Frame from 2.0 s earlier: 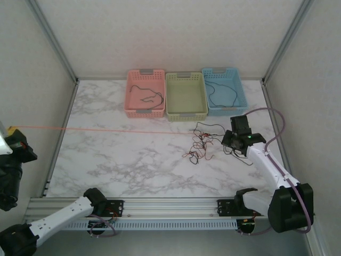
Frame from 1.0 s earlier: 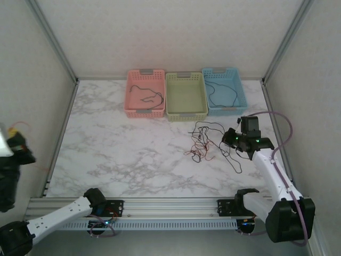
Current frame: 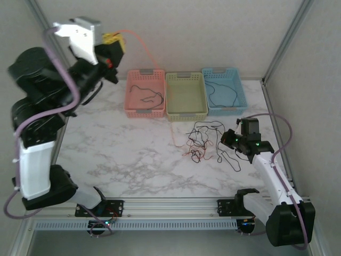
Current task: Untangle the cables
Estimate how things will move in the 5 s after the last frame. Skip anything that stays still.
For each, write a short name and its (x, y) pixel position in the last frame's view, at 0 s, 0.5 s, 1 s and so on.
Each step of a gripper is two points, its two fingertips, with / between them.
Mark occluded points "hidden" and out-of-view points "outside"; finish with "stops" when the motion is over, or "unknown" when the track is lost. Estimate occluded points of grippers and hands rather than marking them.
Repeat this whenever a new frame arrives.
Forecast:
thin orange cable: (164, 85) (172, 113) (140, 116) (102, 118) (130, 141) (144, 149) (140, 168) (140, 170) (140, 169) (140, 169) (145, 151)
robot's left gripper: (117, 37)/(117, 37) (145, 60)/(146, 61) (84, 68)/(85, 68) (97, 74)/(98, 74) (115, 77)/(115, 77) (132, 111)/(132, 111) (134, 146)/(134, 146) (129, 149)/(139, 149) (131, 145)/(142, 145) (133, 145)/(140, 145) (135, 142)/(135, 142)

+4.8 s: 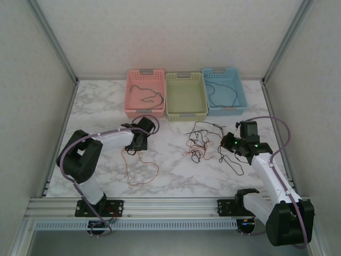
thin orange cable: (140, 168) (152, 125) (169, 105) (183, 91) (183, 96) stops
red-orange cable: (198, 148) (198, 148) (198, 148) (198, 148) (198, 148) (198, 148) (196, 150) (192, 153) (192, 153) (192, 153) (163, 153)
short hooked black cable: (220, 150) (220, 150) (220, 150) (221, 150) (221, 150) (220, 151) (214, 150) (204, 148) (204, 148) (205, 149) (212, 147)
short wavy black cable: (220, 139) (220, 139) (220, 139) (220, 139) (220, 139) (220, 139) (215, 139) (207, 139) stops
long black cable: (199, 135) (199, 135) (199, 135) (199, 135) (199, 135) (199, 135) (198, 135) (195, 135) (194, 135) (194, 134) (160, 140)
curled black cable: (196, 153) (196, 153) (196, 153) (196, 153) (196, 153) (196, 153) (195, 154) (192, 155) (191, 155) (191, 155) (163, 159)
robot's left gripper: (136, 145)/(136, 145) (150, 104)/(150, 104) (180, 61)/(180, 61) (185, 62)/(185, 62) (178, 82)/(188, 81) (178, 79)/(188, 79) (171, 120)/(180, 124) (166, 141)/(174, 149) (181, 138)/(187, 148) (189, 134)/(191, 136) (159, 129)/(159, 130)
robot's right gripper: (223, 141)/(223, 141) (223, 142)/(223, 142) (223, 142)/(223, 142) (222, 142)/(223, 143) (223, 143)/(223, 143) (223, 143)/(223, 143) (215, 142)/(215, 142) (208, 140)/(208, 140) (207, 141)/(207, 141) (208, 141)/(208, 142) (215, 140)/(215, 140)

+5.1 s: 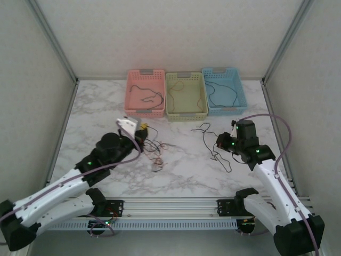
red-orange cable: (156, 153) (133, 146) (145, 148) (154, 149) stops
short hooked black cable: (214, 147) (213, 147) (208, 147) (203, 147) (200, 150) (200, 151) (193, 148) (180, 138) (178, 128) (182, 114) (186, 101)
long black cable: (151, 141) (131, 137) (136, 142) (140, 147) stops
curled black cable: (157, 161) (125, 150) (137, 152) (147, 153) stops
robot's left gripper: (145, 124)/(145, 124) (135, 120)/(135, 120) (142, 134)/(142, 134) (133, 132)/(148, 133) (167, 127)/(181, 133) (179, 139)/(185, 143) (175, 138)/(176, 139) (164, 136)/(164, 136) (156, 124)/(156, 124) (164, 86)/(164, 86) (175, 88)/(175, 88)
robot's right gripper: (218, 139)/(218, 139) (214, 139)/(214, 139) (211, 127)/(211, 127) (202, 140)/(202, 140) (196, 143)/(196, 143) (195, 143)/(196, 143) (192, 142)/(199, 143) (194, 139)/(204, 141) (196, 140)/(206, 142) (209, 142)/(221, 144) (211, 145)/(222, 148)

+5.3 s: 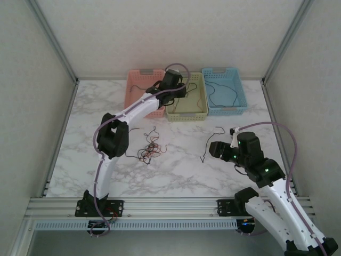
short wavy black cable: (209, 140) (209, 140) (209, 140) (209, 140) (209, 138) (209, 123) (193, 97) (181, 84) (181, 91) (182, 95) (182, 95)
robot's left gripper: (178, 89)/(184, 88) (175, 95)/(185, 95) (134, 101)/(147, 101) (104, 134)/(118, 135) (103, 136)/(117, 136) (102, 136)/(117, 137) (101, 137)/(116, 137) (100, 137)/(115, 137) (100, 137)/(115, 137) (103, 137)/(119, 136) (118, 145)/(133, 142)
robot's right gripper: (211, 145)/(222, 148) (210, 146)/(222, 149) (208, 150)/(217, 153) (203, 154)/(208, 156) (201, 158)/(205, 158) (206, 146)/(206, 146) (190, 115)/(190, 115) (178, 100)/(178, 100) (173, 97)/(182, 101) (181, 101)/(191, 103) (196, 129)/(206, 129)

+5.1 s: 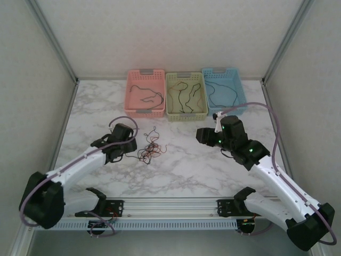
red-orange cable: (155, 149) (155, 149) (155, 149) (154, 150) (154, 150) (153, 150) (152, 150) (152, 150) (153, 151) (165, 148) (173, 141)
long black cable: (140, 147) (140, 147) (141, 146) (139, 144) (137, 143) (135, 142) (135, 142) (135, 142) (134, 142) (123, 142) (113, 147)
curled black cable: (147, 153) (147, 153) (147, 153) (147, 153) (147, 154) (147, 154) (147, 154) (147, 154) (148, 154) (157, 154) (161, 154)
robot's left gripper: (118, 145)/(131, 142) (124, 140)/(133, 137) (128, 136)/(128, 136) (123, 121)/(123, 121) (121, 126)/(121, 126) (119, 128)/(120, 128) (119, 128)/(119, 128) (119, 128)/(119, 128) (119, 128)/(119, 128) (110, 128)/(110, 128) (75, 124)/(75, 124)
robot's right gripper: (197, 132)/(206, 132) (201, 137)/(210, 138) (200, 138)/(209, 139) (183, 143)/(190, 142) (162, 146)/(168, 144) (157, 148)/(163, 144) (155, 151)/(161, 145) (156, 151)/(161, 144) (159, 151)/(160, 149) (171, 144)/(171, 144) (214, 118)/(214, 118)

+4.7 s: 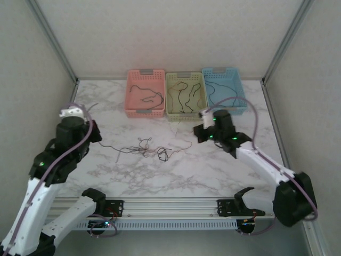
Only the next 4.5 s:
red-orange cable: (172, 147) (174, 138) (193, 122) (216, 110) (206, 118) (197, 129) (189, 140) (183, 146) stops
long black cable: (116, 142) (112, 151) (113, 156) (119, 155) (118, 155) (119, 155) stops
robot's left gripper: (90, 122)/(90, 122) (82, 126)/(82, 126) (87, 129)/(88, 129) (86, 130)/(86, 130) (92, 129)/(92, 129) (97, 130)/(97, 130) (99, 131)/(99, 131) (101, 131)/(101, 131) stops
robot's right gripper: (193, 129)/(193, 129) (215, 116)/(215, 116) (250, 71)/(250, 71) (286, 55)/(286, 55) (233, 89)/(233, 89) (210, 114)/(220, 116) (190, 83)/(197, 84) (190, 90)/(197, 92) (188, 92)/(194, 93) (189, 91)/(189, 91)

